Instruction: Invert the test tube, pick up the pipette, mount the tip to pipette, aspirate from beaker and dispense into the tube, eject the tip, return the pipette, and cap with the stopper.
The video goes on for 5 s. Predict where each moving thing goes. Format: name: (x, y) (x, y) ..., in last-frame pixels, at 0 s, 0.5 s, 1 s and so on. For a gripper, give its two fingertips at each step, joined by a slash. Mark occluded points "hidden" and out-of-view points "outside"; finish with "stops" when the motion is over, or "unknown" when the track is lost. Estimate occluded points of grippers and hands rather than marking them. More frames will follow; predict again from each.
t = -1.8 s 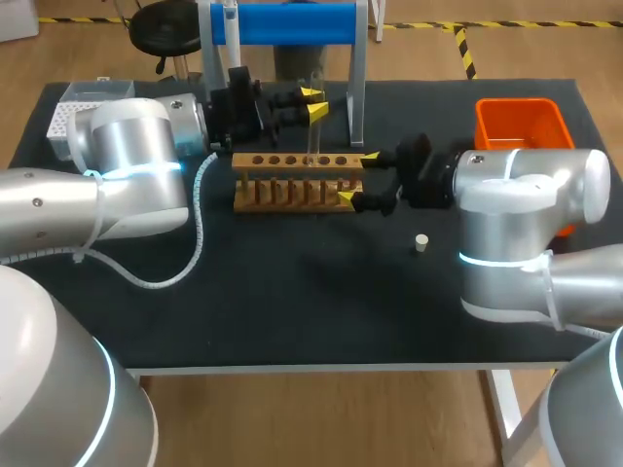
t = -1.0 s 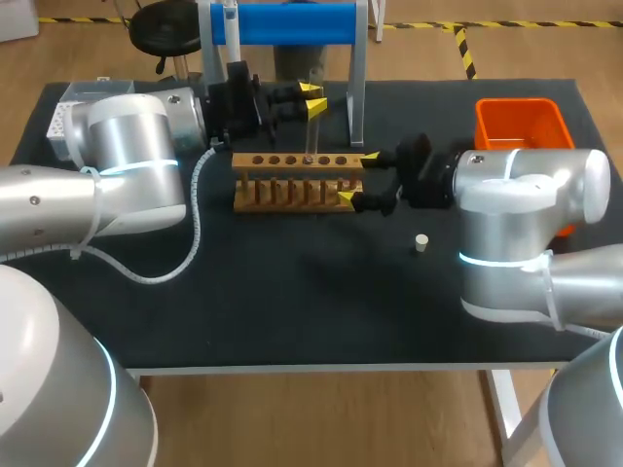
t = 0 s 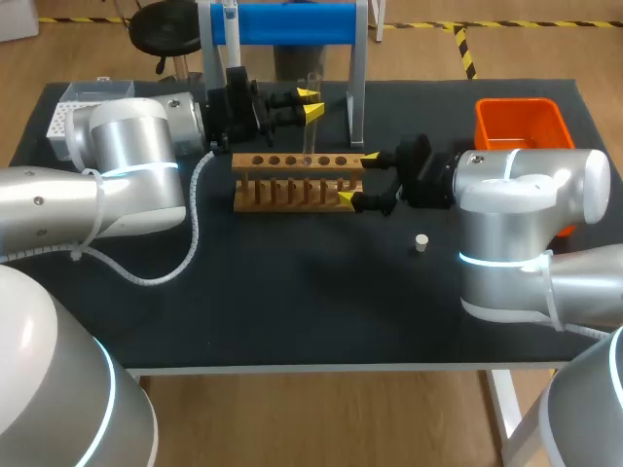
clear glass test tube: (311, 119) (310, 124) (308, 128) (307, 132) (307, 135) (307, 138) (307, 143) (307, 146) (307, 151) stops
robot's left gripper: (321, 97)/(324, 105) (319, 103)/(322, 110) (316, 109)/(319, 116) (315, 113)/(318, 120) (315, 115)/(318, 122) (315, 119)/(318, 126) (315, 123)/(318, 129) (315, 126)/(318, 133) (314, 127)/(317, 134) (309, 116)/(321, 144) (272, 112)/(288, 141)

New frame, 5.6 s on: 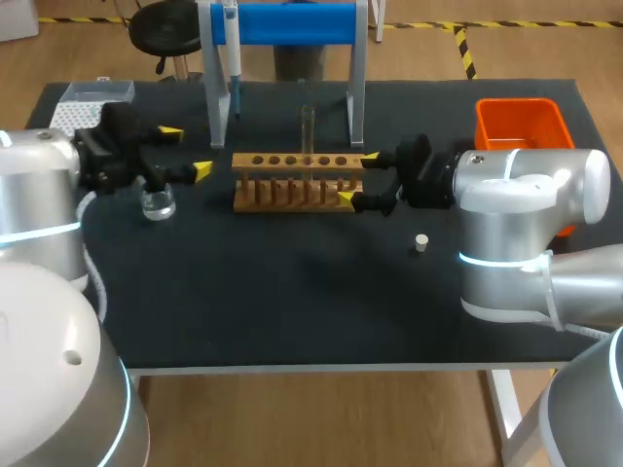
robot's left gripper: (182, 137)/(209, 164) (134, 145)/(167, 172) (131, 147)/(165, 174) (84, 141)/(124, 166) (34, 131)/(78, 154) (27, 129)/(70, 147) (33, 122)/(75, 137) (36, 112)/(79, 123) (36, 105)/(79, 114) stops

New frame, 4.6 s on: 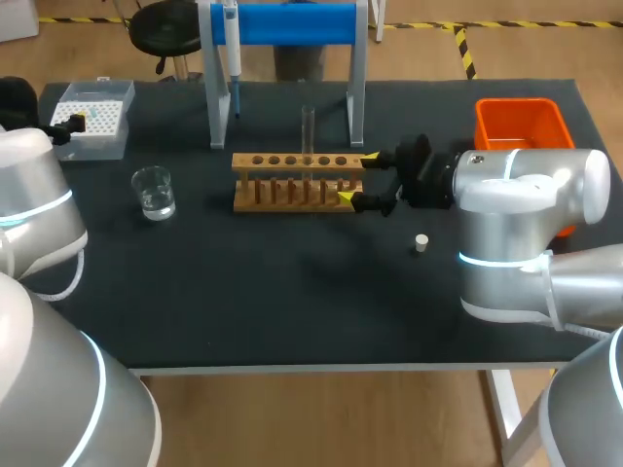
robot's left gripper: (38, 107)/(81, 115) (38, 107)/(81, 115) (38, 107)/(81, 115) (42, 110)/(84, 117) (44, 113)/(86, 120) (58, 112)/(98, 119) (66, 108)/(106, 115) (71, 105)/(110, 110) (73, 104)/(111, 110) (81, 105)/(106, 108) (81, 104)/(105, 108)

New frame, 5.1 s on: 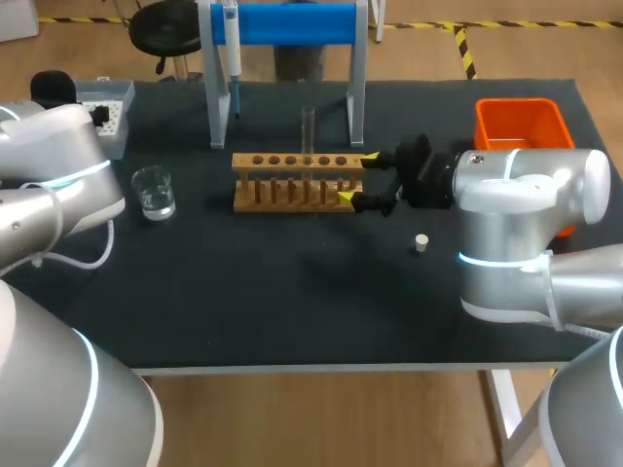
robot's left gripper: (82, 105)/(106, 108) (85, 107)/(103, 109) (90, 107)/(98, 108) (92, 108)/(95, 108) (90, 102)/(93, 102) (87, 96)/(90, 97) (85, 89)/(88, 90) (82, 80)/(85, 81) (92, 70)/(95, 71) (118, 72)/(120, 74) (101, 75)/(103, 77)

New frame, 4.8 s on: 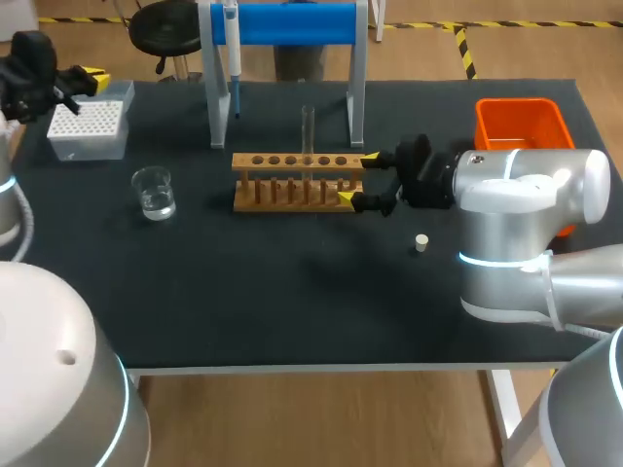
translucent blue pipette tip: (105, 96) (137, 102) (195, 116) (247, 126) (288, 131) (307, 127) (308, 126) (308, 126) (308, 126) (311, 129) (320, 136)
robot's left gripper: (104, 75)/(106, 77) (137, 83)/(139, 85) (204, 99)/(204, 102) (253, 109)/(254, 112) (297, 112)/(297, 115) (315, 106)/(316, 108) (315, 105)/(316, 108) (316, 106)/(316, 108) (316, 106)/(316, 108) (315, 106)/(316, 108) (332, 115)/(332, 118)
robot's right gripper: (338, 196)/(357, 165) (338, 196)/(357, 165) (338, 196)/(357, 165) (338, 196)/(357, 165) (338, 196)/(357, 165) (338, 196)/(357, 165) (338, 196)/(357, 165) (354, 185)/(374, 155) (387, 192)/(395, 156) (418, 202)/(414, 162) (400, 203)/(392, 162)

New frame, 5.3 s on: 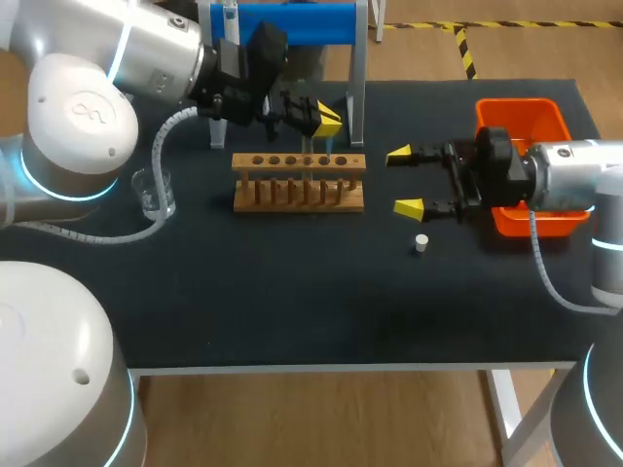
translucent blue pipette tip: (329, 142) (329, 144) (329, 144) (329, 144) (329, 144) (329, 144) (329, 145) (361, 152) (414, 163) (444, 172) (475, 181)
robot's left gripper: (339, 123)/(340, 126) (339, 125)/(340, 128) (339, 125)/(340, 128) (339, 126)/(340, 128) (339, 126)/(340, 128) (339, 126)/(340, 128) (339, 125)/(340, 128) (336, 114)/(343, 140) (335, 108)/(344, 147) stops
robot's right gripper: (390, 204)/(382, 162) (365, 187)/(359, 146) (348, 178)/(344, 137) (332, 173)/(327, 132) (314, 166)/(310, 125) (307, 157)/(304, 132) (305, 146)/(305, 143) (322, 152)/(322, 149) (393, 167)/(393, 164) (459, 179)/(458, 176) (482, 187)/(482, 184)

